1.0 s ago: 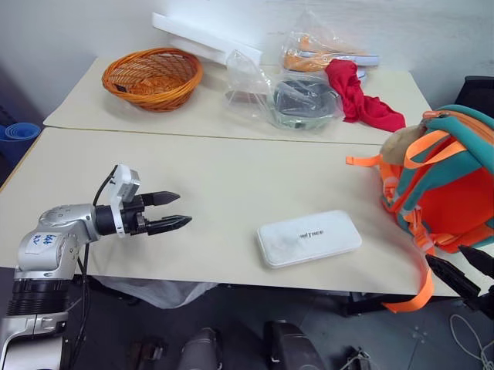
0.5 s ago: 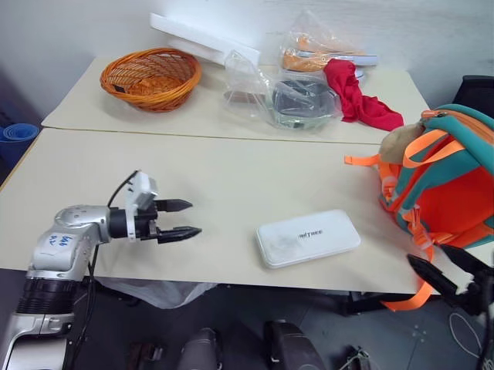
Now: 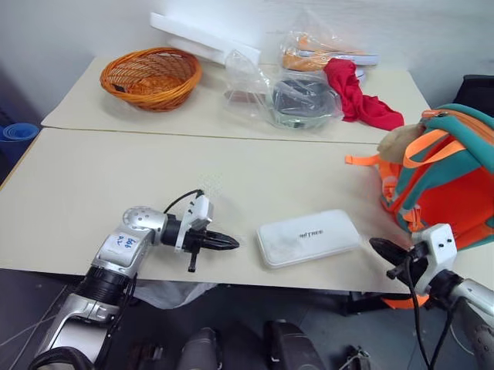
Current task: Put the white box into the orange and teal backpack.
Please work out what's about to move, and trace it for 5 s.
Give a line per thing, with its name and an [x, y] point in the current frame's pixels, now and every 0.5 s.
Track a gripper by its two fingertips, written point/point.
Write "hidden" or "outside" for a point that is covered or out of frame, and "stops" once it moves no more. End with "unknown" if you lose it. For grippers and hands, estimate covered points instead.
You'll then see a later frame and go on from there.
white box: [309, 238] [302, 236] [297, 236] [297, 236] [292, 232] [284, 224] [271, 204] [251, 170] [225, 108] [251, 120] [285, 151]
orange and teal backpack: [448, 180] [448, 180] [448, 180] [448, 180] [448, 180] [448, 180] [446, 171] [433, 164] [388, 166] [375, 196] [380, 192]
beige plush keychain: [402, 146] [402, 146] [402, 146] [402, 146] [402, 146] [402, 146] [403, 137] [388, 131] [315, 148] [320, 193] [331, 197]
left gripper: [238, 244]/[239, 246] [248, 232]/[250, 235] [234, 222]/[235, 228] [233, 217]/[238, 224] [248, 220]/[255, 225] [259, 218]/[265, 221] [245, 204]/[251, 204] [225, 177]/[230, 175] [198, 124]/[205, 121] [217, 137]/[223, 135] [249, 162]/[255, 167]
right gripper: [369, 241]/[371, 239] [354, 242]/[356, 240] [350, 246]/[352, 244] [353, 245]/[355, 243] [351, 245]/[353, 243] [356, 248]/[358, 246] [367, 199]/[371, 196] [363, 172]/[367, 169] [308, 194]/[313, 190] [337, 246]/[341, 242] [345, 232]/[349, 227]

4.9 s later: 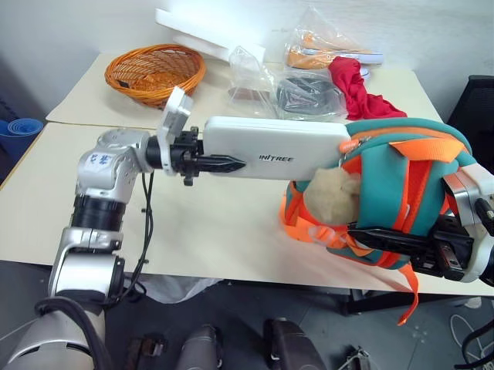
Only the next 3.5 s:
white box: [276, 148] [321, 165] hidden hidden hidden hidden hidden hidden
beige plush keychain: [333, 196] [323, 201] [323, 191] [323, 181] [319, 168] [287, 177] [275, 211] [266, 204]
left gripper: [240, 160]/[246, 164] [286, 169]/[292, 177] [301, 161]/[304, 187] [317, 153]/[316, 197] [308, 151]/[309, 179] [283, 169]/[281, 181] [263, 195]/[260, 206] [205, 151]/[206, 177]
right gripper: [347, 232]/[350, 227] [339, 234]/[344, 230] [333, 230]/[338, 226] [328, 225]/[332, 221] [332, 226]/[336, 222] [342, 229]/[346, 225] [379, 229]/[384, 224] [487, 248]/[492, 240]

